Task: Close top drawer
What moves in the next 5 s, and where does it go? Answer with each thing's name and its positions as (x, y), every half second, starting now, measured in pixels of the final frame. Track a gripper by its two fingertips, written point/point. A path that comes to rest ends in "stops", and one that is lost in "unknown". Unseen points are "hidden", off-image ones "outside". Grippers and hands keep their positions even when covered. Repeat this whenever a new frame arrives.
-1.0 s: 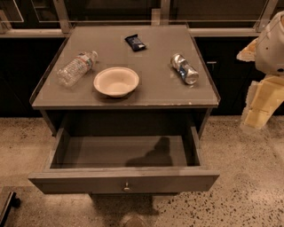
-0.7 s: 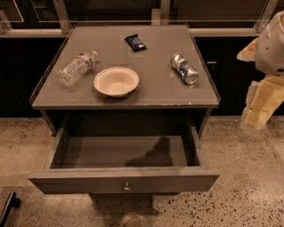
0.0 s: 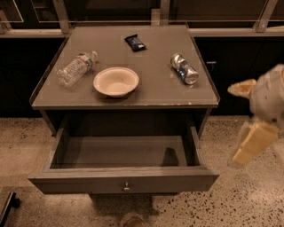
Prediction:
grey top drawer: (126, 154) (126, 154) (126, 154) (126, 154) (126, 154) (126, 154) (126, 154) (126, 151) (126, 148) (126, 144) (126, 140)
robot gripper with yellow fingers: (228, 90)/(232, 164) (211, 120)/(213, 176) (194, 151)/(194, 187) (182, 174)/(181, 194) (181, 179)/(180, 189) (175, 186)/(175, 189) (162, 194)/(161, 197) (159, 188)/(158, 192) (159, 184)/(158, 188) (160, 176)/(159, 179) (161, 168)/(160, 170)

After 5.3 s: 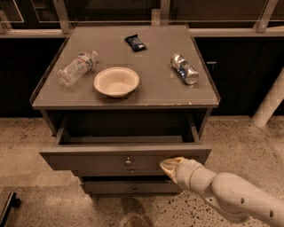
grey top drawer: (126, 137) (127, 134) (127, 132) (127, 129) (125, 125) (127, 125) stops
robot gripper with yellow fingers: (161, 162)/(160, 164) (162, 159)/(161, 162) (163, 156)/(161, 158) (165, 150)/(162, 152) (164, 138)/(162, 141) (166, 138)/(163, 141) (173, 143)/(170, 145) (184, 149)/(181, 151) (195, 155)/(191, 157) (204, 152)/(185, 163) (213, 149)/(178, 170)

